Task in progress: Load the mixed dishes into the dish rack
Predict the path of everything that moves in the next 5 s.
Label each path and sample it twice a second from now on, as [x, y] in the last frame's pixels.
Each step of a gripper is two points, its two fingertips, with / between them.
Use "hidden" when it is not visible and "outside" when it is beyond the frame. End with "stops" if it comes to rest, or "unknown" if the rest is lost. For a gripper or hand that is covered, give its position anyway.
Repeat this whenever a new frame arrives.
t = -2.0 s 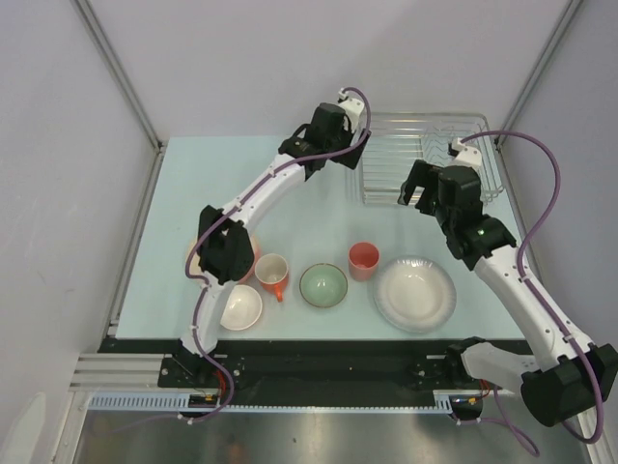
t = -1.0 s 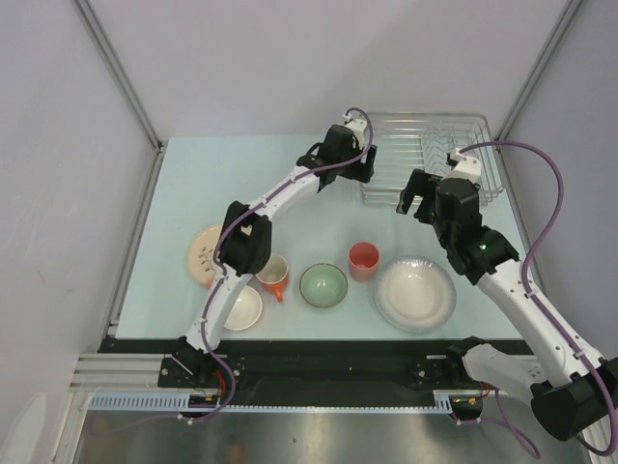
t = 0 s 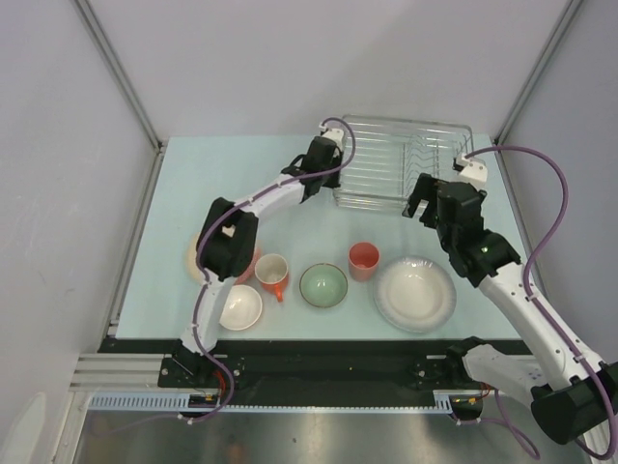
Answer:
wire dish rack: [403, 165] [360, 180] [340, 188] [335, 192] [335, 194] stops
robot's left gripper: [332, 176]/[337, 177] [285, 194]/[289, 194] [263, 208]/[267, 208] [260, 214]/[263, 214] [262, 219]/[264, 219] [261, 222]/[265, 222] [258, 199]/[287, 205] [245, 164]/[276, 168] [239, 174]/[269, 177] [225, 177]/[257, 182] [220, 178]/[252, 184]
robot's right gripper: [412, 197]/[448, 207] [432, 203]/[464, 218] [412, 192]/[441, 207] [398, 189]/[425, 201] [387, 173]/[414, 184] [376, 160]/[403, 169] [384, 151]/[413, 159] [348, 171]/[382, 171] [338, 252]/[368, 249] [333, 284]/[360, 280] [328, 283]/[345, 280]

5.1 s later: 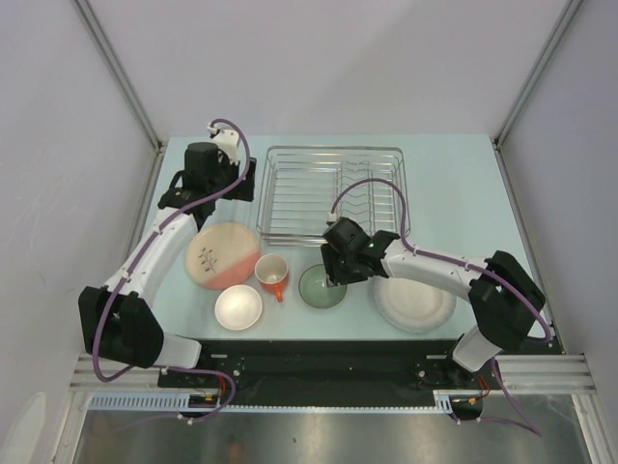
green bowl: [323, 286] [323, 290] [327, 296] [366, 206] [389, 168] hidden hidden hidden [380, 184] stops
robot's left gripper: [219, 178]/[252, 184] [217, 177]/[249, 182] [214, 178]/[246, 183] [212, 182]/[243, 187] [203, 186]/[234, 189] [200, 187]/[230, 190] [200, 188]/[230, 191] [201, 193]/[230, 202] [198, 235]/[220, 261] [225, 295]/[232, 327] [236, 298]/[241, 328]
robot's right gripper: [328, 284]/[345, 281] [338, 300]/[347, 297] [345, 290]/[345, 290] [396, 201]/[397, 201] [405, 156]/[405, 156] [388, 163]/[388, 163] [392, 175]/[392, 175] [372, 185]/[397, 178] [389, 153]/[425, 158] [394, 181]/[429, 186] [405, 179]/[440, 187]

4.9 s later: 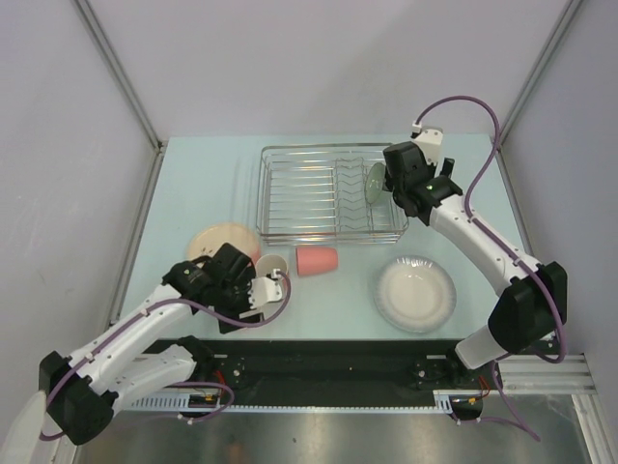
orange bowl with white inside: hidden hidden hidden hidden [246, 218] [333, 151] [382, 166] [395, 191] [390, 203] [386, 211] [387, 214]
robot's left gripper: [235, 295]/[240, 325] [241, 299]/[244, 329] [246, 305]/[247, 330] [243, 309]/[244, 310] [244, 264]/[245, 266] [346, 156]/[347, 157] [393, 179]/[394, 179] [406, 199]/[407, 198] [397, 203]/[398, 203] [395, 210]/[396, 210] [391, 216]/[401, 212]
robot's right gripper: [401, 179]/[437, 187] [407, 178]/[442, 187] [411, 180]/[446, 189] [412, 180]/[447, 189] [409, 180]/[444, 190] [441, 174]/[476, 191] [450, 192]/[485, 212] [454, 200]/[490, 219] stops

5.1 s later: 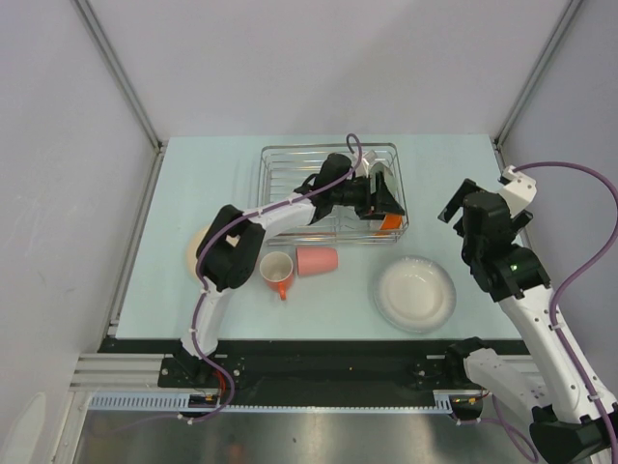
orange bowl with white inside: [387, 215] [384, 204] [384, 200] [387, 206] [387, 207] hidden hidden [387, 207] [387, 207] hidden hidden
robot's left gripper: [392, 218]/[405, 213] [394, 216]/[408, 212] [382, 187]/[395, 188] [390, 205]/[404, 205] [386, 198]/[402, 207] [385, 211]/[401, 234] [393, 210]/[408, 236] [397, 205]/[414, 230] [393, 204]/[409, 226] [393, 204]/[407, 223] [390, 208]/[402, 225]
robot's right gripper: [456, 204]/[492, 223] [450, 220]/[486, 238] [430, 223]/[462, 238] [431, 220]/[463, 236] [432, 221]/[464, 237] [452, 214]/[484, 235] [452, 221]/[483, 242] [450, 225]/[482, 245] stops

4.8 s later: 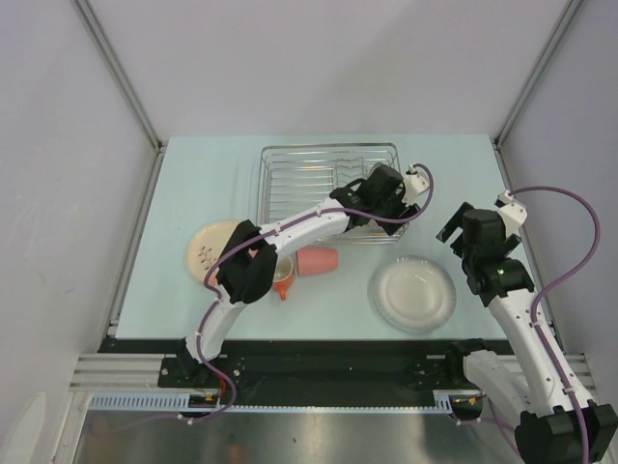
orange bowl with white inside: hidden hidden [386, 200] [380, 190] [387, 196] [387, 205] [385, 214] [386, 216] [385, 216] hidden hidden
robot's left gripper: [389, 208]/[402, 225] [398, 219]/[400, 223] [403, 213]/[403, 213] [391, 185]/[391, 185] [398, 184]/[398, 184] [389, 189]/[389, 189] [390, 205]/[390, 205] [386, 211]/[394, 202] [372, 201]/[385, 188] [297, 171]/[316, 164] [281, 177]/[301, 169]
robot's right gripper: [451, 229]/[482, 249] [452, 228]/[483, 249] [452, 228]/[483, 249] [451, 229]/[483, 250] [451, 232]/[481, 254] [449, 237]/[480, 258] [449, 238]/[479, 260] [449, 241]/[480, 263] [432, 232]/[463, 250] [383, 206]/[409, 210] [376, 211]/[398, 209]

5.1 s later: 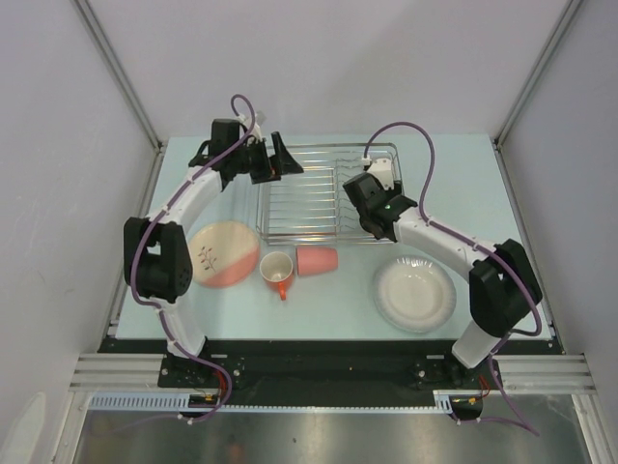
white plate: [414, 294] [414, 294] [414, 294] [414, 294] [414, 294] [414, 294] [407, 289] [404, 288] [401, 279] [403, 282] [404, 270]
robot's left gripper: [281, 177]/[302, 170] [281, 181]/[302, 174] [282, 179]/[302, 171] [282, 178]/[302, 170] [279, 160]/[301, 157] stops
robot's right gripper: [378, 211]/[397, 209] [388, 215]/[398, 213] [390, 213]/[395, 212] [379, 221]/[406, 216] [447, 236]/[477, 258] [433, 277]/[461, 299] [418, 289]/[447, 308] [421, 289]/[440, 310] [422, 297]/[426, 301] [428, 299]/[432, 305] [423, 271]/[423, 271]

